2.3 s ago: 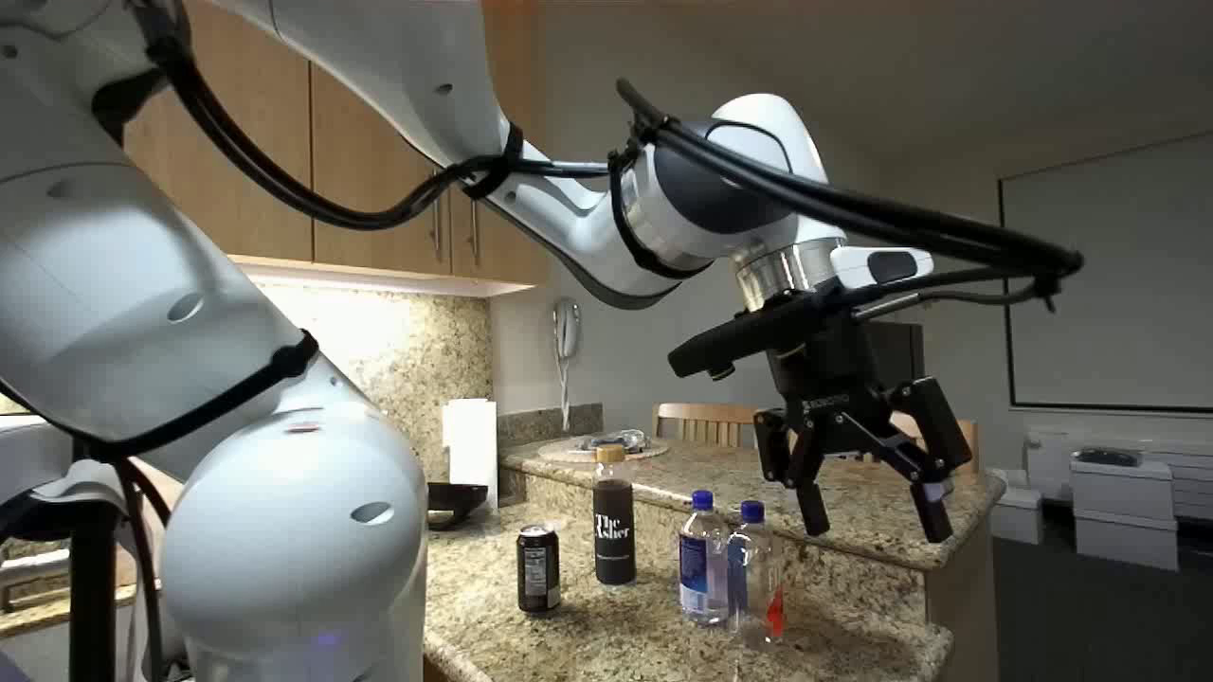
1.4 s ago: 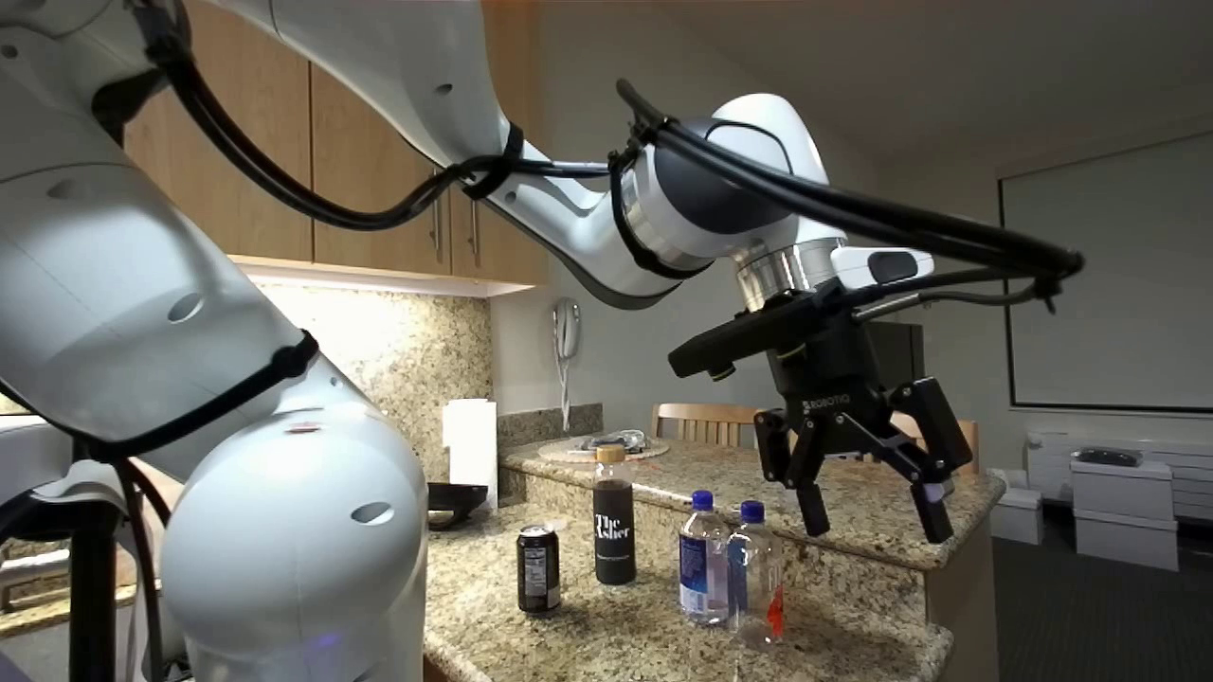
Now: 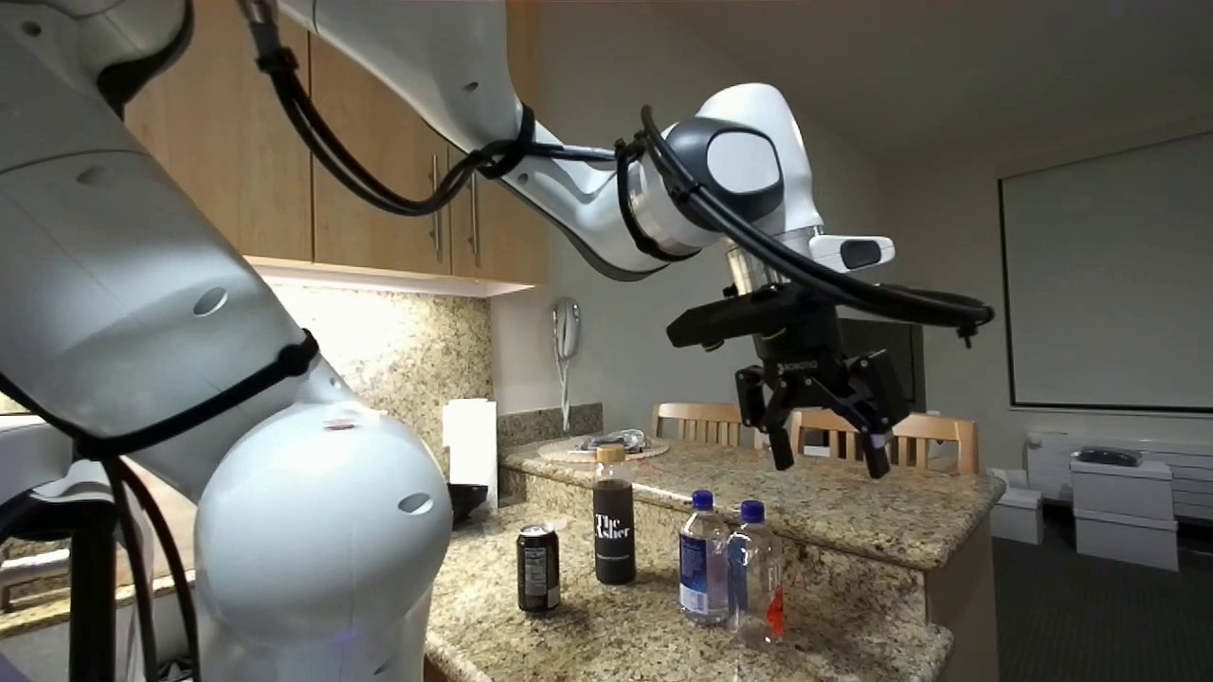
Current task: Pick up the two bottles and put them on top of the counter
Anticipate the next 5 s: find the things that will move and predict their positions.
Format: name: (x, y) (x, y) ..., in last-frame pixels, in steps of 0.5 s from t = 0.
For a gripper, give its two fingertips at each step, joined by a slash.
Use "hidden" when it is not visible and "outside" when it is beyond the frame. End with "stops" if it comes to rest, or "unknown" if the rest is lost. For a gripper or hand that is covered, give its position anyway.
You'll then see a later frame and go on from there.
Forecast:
gripper: (877, 475)/(790, 469) (790, 464)/(723, 451) (791, 470)/(725, 455) (787, 455)/(724, 442) (786, 477)/(725, 463) (774, 506)/(716, 493) (786, 525)/(729, 514) (791, 537)/(738, 526) (777, 544)/(744, 536) (768, 542)/(741, 536) (773, 520)/(746, 515)

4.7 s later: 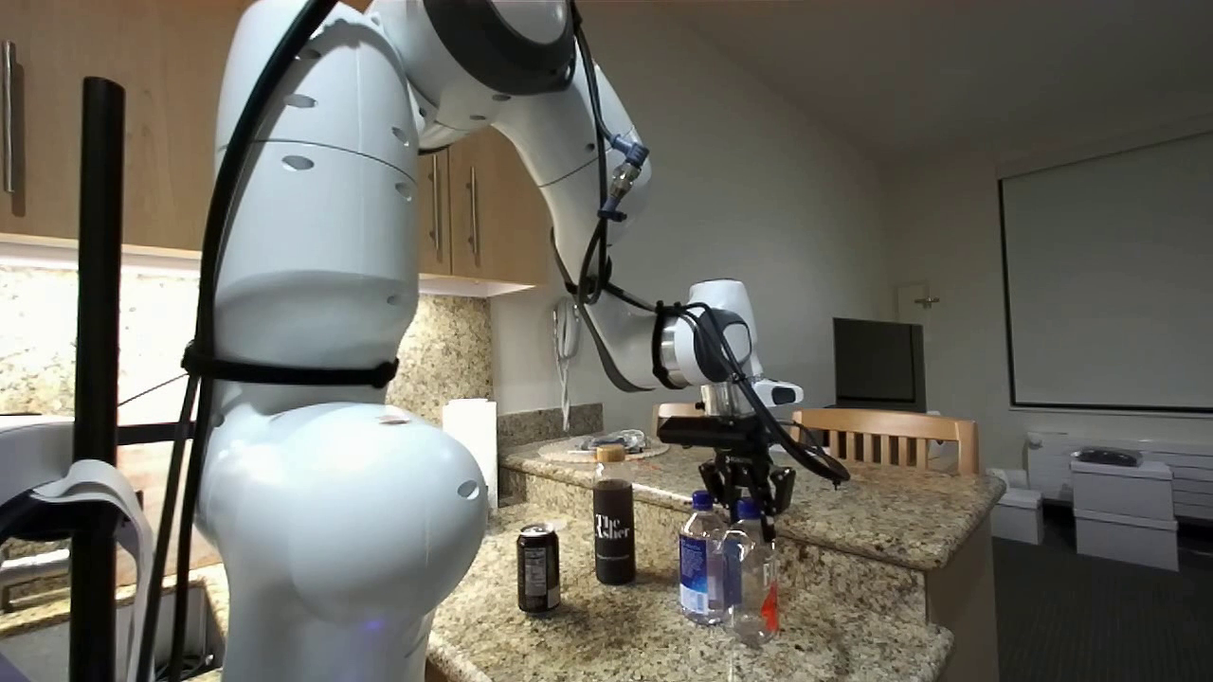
clear bottle with blue cap and red mark: (751, 576) (759, 544) (763, 481) (775, 446) (793, 454) (801, 452) stops
gripper: (768, 540)/(741, 534) (776, 504)/(749, 500) (779, 450)/(754, 447) (788, 413)/(764, 410) (809, 428)/(785, 425) (819, 428)/(795, 427) (821, 424)/(797, 424) (827, 428)/(801, 428) (838, 421)/(791, 421) (828, 414)/(781, 412) (807, 377)/(761, 376)

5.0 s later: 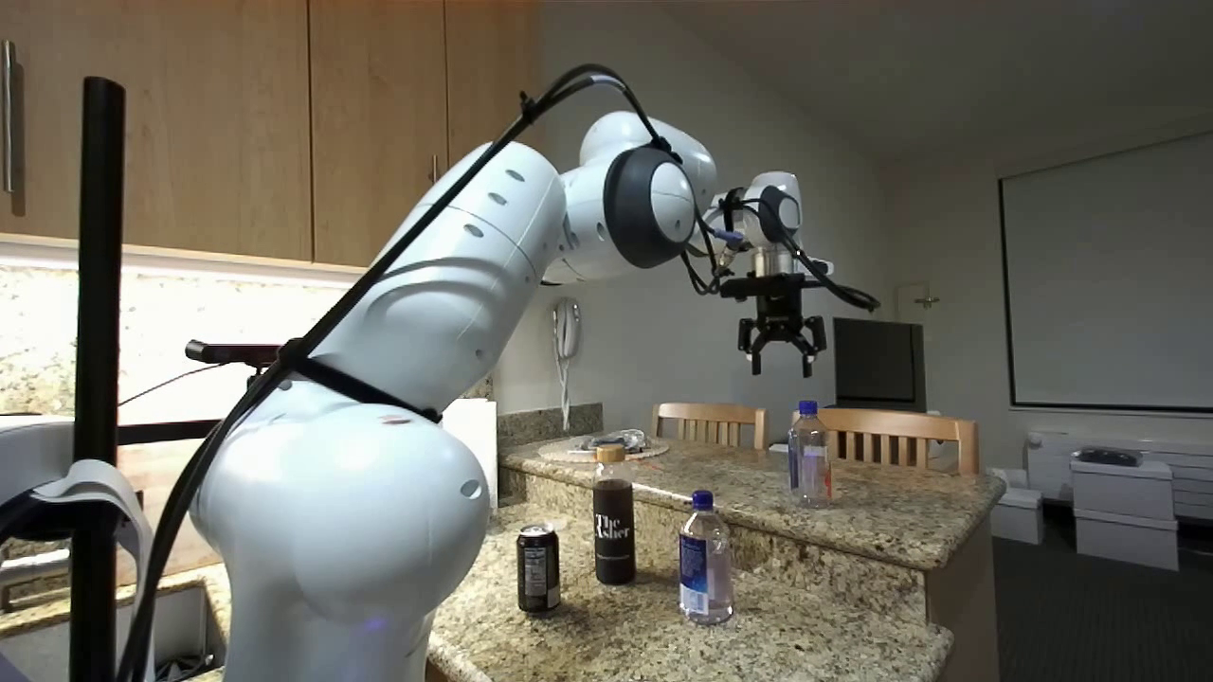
gripper: (807, 377)/(761, 376) (788, 359)/(742, 359) (766, 379)/(716, 375) (771, 446)/(716, 437) (730, 515)/(677, 500) (722, 519)/(669, 506) (718, 520)/(670, 510) (718, 521)/(690, 517) (713, 520)/(688, 517) stops

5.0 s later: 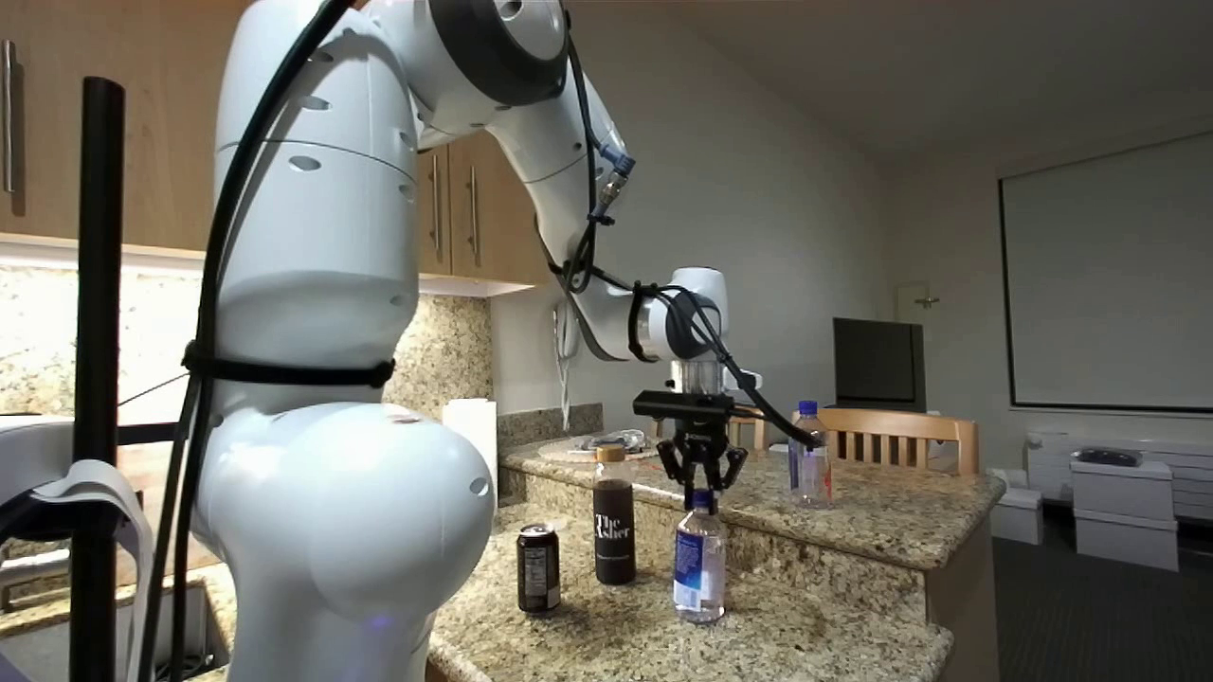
clear bottle with blue cap and blue label: (699, 561) (679, 533) (666, 488) (683, 455) (716, 436) (743, 432) (752, 446) stops
gripper: (712, 513)/(692, 509) (693, 487)/(675, 482) (677, 449)/(660, 445) (688, 414)/(672, 414) (720, 397)/(705, 398) (747, 393)/(732, 393) (760, 408)/(744, 407) (759, 412)/(744, 411) (761, 404)/(741, 403) (771, 390)/(733, 388) (764, 380)/(724, 379)

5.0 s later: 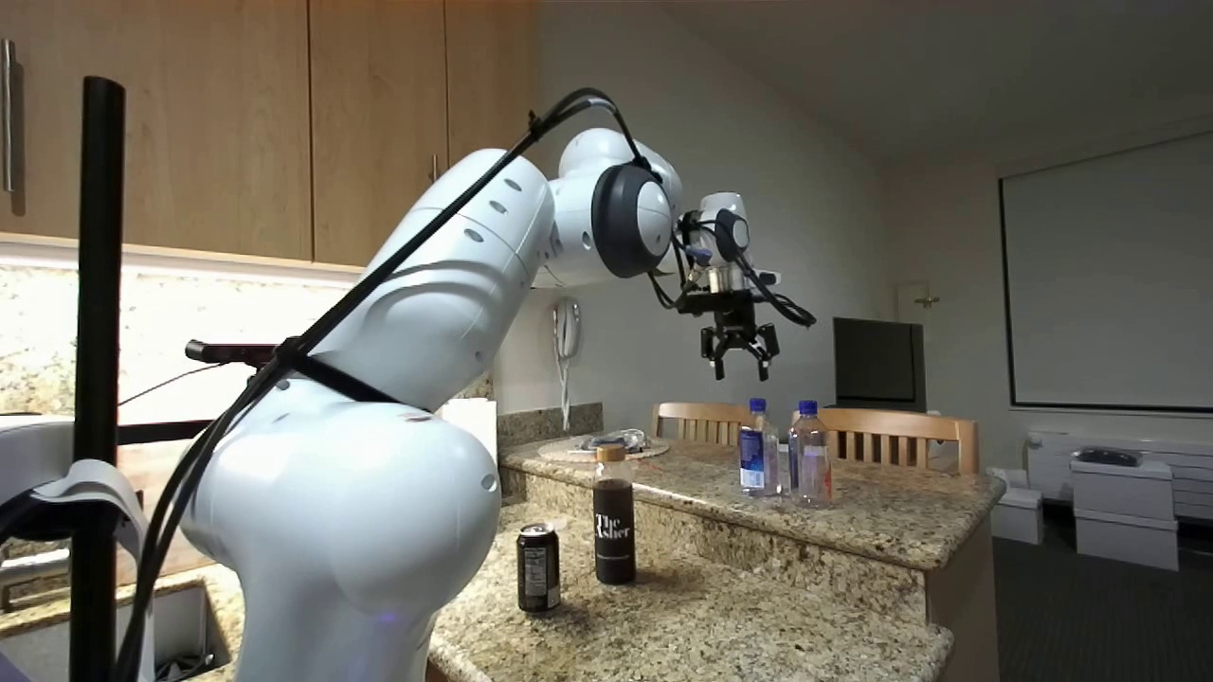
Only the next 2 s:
gripper: (764, 380)/(724, 379) (734, 368)/(694, 368) (714, 377)/(673, 377) (698, 416)/(654, 416) (680, 478)/(636, 469)

